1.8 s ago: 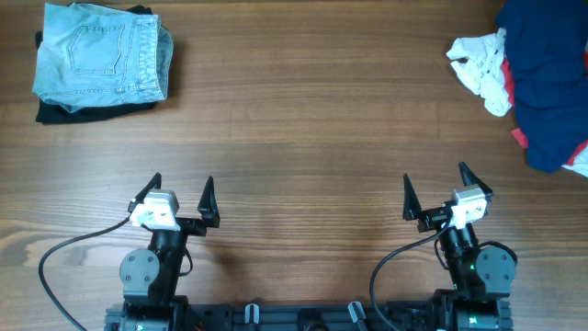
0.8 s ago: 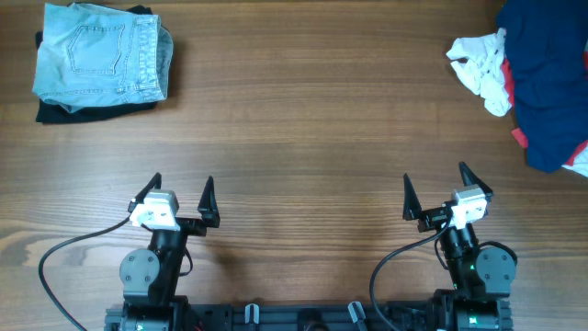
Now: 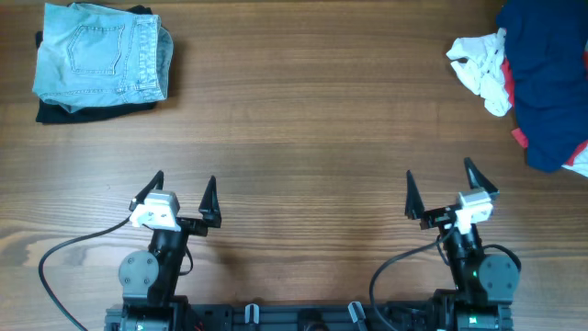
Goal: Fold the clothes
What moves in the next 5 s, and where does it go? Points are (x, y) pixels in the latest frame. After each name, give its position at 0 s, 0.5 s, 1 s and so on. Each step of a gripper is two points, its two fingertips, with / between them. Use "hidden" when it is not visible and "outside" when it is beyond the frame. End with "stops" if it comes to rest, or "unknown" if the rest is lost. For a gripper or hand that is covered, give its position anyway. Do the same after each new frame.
blue polo shirt: (549, 75) (549, 75) (549, 75) (549, 75) (549, 75) (549, 75) (549, 76) (549, 74) (548, 55) (504, 52) (437, 71)
robot's left gripper: (163, 172)/(212, 179) (161, 165)/(210, 171) (157, 129)/(208, 128) (166, 128)/(212, 122) (172, 134)/(216, 128) (176, 131)/(220, 125) (180, 132)/(222, 125) (180, 129)/(223, 123) (180, 126)/(223, 120) (180, 117)/(223, 111) (148, 113)/(191, 102)
robot's right gripper: (411, 172)/(463, 159) (436, 144)/(494, 134) (423, 64)/(472, 62) (396, 82)/(437, 73) (480, 82)/(517, 108) (539, 128)/(558, 154) (541, 152)/(550, 167) (545, 157)/(545, 158) (572, 109)/(573, 112) (442, 56)/(443, 56) (277, 110)/(278, 110)

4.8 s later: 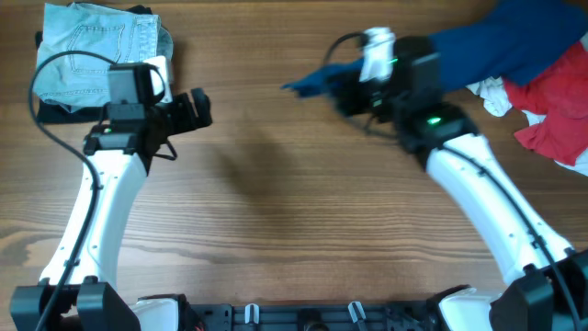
blue polo shirt: (478, 50) (393, 93) (378, 98) (377, 99) stops
robot's left gripper: (164, 111)/(208, 103) (136, 118)/(179, 104) (129, 119)/(173, 105) (123, 124)/(168, 109) (155, 122)/(200, 113) (187, 123)/(232, 120) stops
robot's right gripper: (326, 82)/(327, 82) (238, 132)/(239, 131) (230, 119)/(230, 119) (229, 88)/(272, 72) (421, 91)/(460, 110) (429, 135)/(450, 149) (421, 139)/(436, 150) (427, 138)/(428, 138) (438, 116)/(441, 117) (418, 129)/(433, 138) (420, 128)/(424, 130)

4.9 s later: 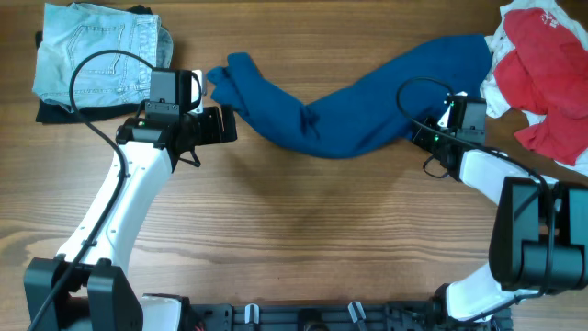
blue polo shirt: (372, 102) (373, 98) (375, 95) (381, 99) (401, 101) (405, 110) (406, 113) (406, 113) (405, 114) (377, 88) (353, 73)
robot's left gripper: (188, 125)/(232, 122) (188, 125)/(232, 122) (188, 126)/(232, 123) (185, 128)/(230, 126) (186, 124)/(232, 126) (274, 99)/(316, 121) (355, 86)/(393, 116) (376, 62)/(421, 89) (385, 59)/(428, 80) (298, 45)/(344, 52) (232, 7)/(282, 15)
robot's right gripper: (416, 128)/(429, 134) (421, 134)/(421, 135) (462, 63)/(462, 63) (464, 34)/(465, 34) outside outside (464, 3)/(464, 3) (463, 6)/(463, 6) (462, 9)/(462, 9) (462, 19)/(463, 19) (465, 24)/(466, 24)

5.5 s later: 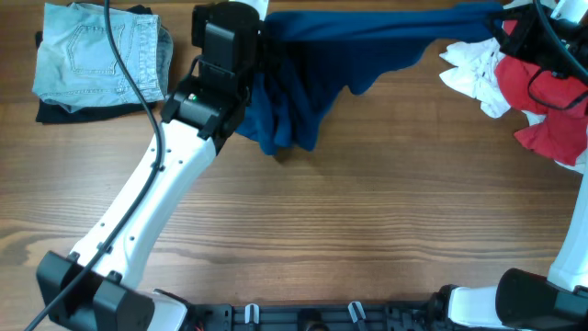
blue polo shirt: (331, 66) (331, 79) (331, 92) (333, 90) (334, 97) (364, 107) (396, 163) (361, 144) (347, 148) (339, 143) (334, 133)
robot's left gripper: (216, 7)/(270, 24) (194, 19)/(251, 40) (151, 54)/(208, 69) (135, 53)/(178, 58) (182, 75)/(182, 75) (181, 74)/(181, 74) (157, 98)/(158, 98) (214, 87)/(214, 87) (226, 101)/(226, 101) (193, 40)/(212, 42) (177, 54)/(220, 62)
robot's right gripper: (491, 18)/(492, 18) (505, 26)/(505, 26) (521, 28)/(521, 28) (539, 37)/(539, 37) (536, 44)/(537, 44) (583, 59)/(584, 59) outside (574, 54)/(575, 55) (491, 76)/(491, 76) (483, 75)/(483, 76) (483, 75)/(484, 76)

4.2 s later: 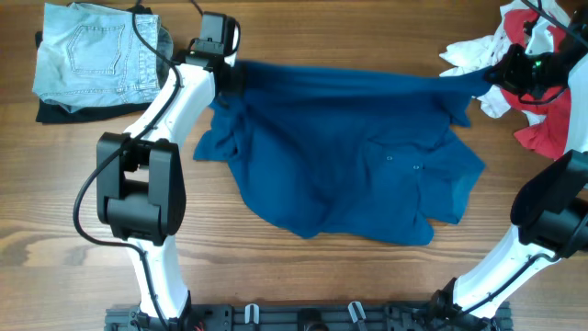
blue polo shirt: (342, 149) (337, 139) (333, 129) (333, 131) (337, 142) (338, 146) (338, 146) (338, 146) (338, 146) (340, 147) (346, 151)
robot's left gripper: (222, 75)/(223, 75) (168, 46)/(211, 51) (180, 32)/(221, 39) (176, 9)/(223, 17) (174, 82)/(220, 87) (189, 101)/(238, 102) (207, 139)/(243, 135) (209, 145)/(240, 137) (215, 139)/(234, 134) (223, 123)/(223, 123) (218, 110)/(219, 110)
robot's right gripper: (486, 76)/(486, 76) (483, 75)/(483, 76) (484, 75)/(484, 76) (484, 76)/(484, 77) (482, 78)/(482, 78) (474, 80)/(475, 81) (474, 81)/(475, 81) (473, 80)/(474, 81) (473, 79)/(474, 80) (473, 80)/(474, 80) (486, 74)/(486, 74)

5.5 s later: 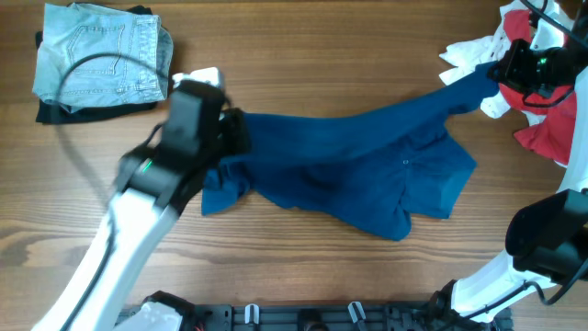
blue polo shirt: (354, 158) (352, 157) (351, 155) (350, 155) (350, 155) (350, 155) (345, 149) (349, 135) (366, 119) (333, 75) (363, 32)
robot's left gripper: (235, 120)/(235, 120) (224, 118)/(224, 118) (200, 114)/(241, 105) (197, 125)/(236, 124) (213, 140)/(237, 140) (222, 146)/(228, 146) (226, 119)/(226, 119) (181, 26)/(181, 26) (140, 45)/(140, 45) outside outside
robot's right gripper: (490, 73)/(491, 73) (491, 73)/(492, 73) (491, 72)/(492, 73) (489, 73)/(490, 74) (489, 71)/(492, 73) (489, 71)/(492, 72) (489, 72)/(490, 72) (557, 49)/(558, 49) outside outside outside

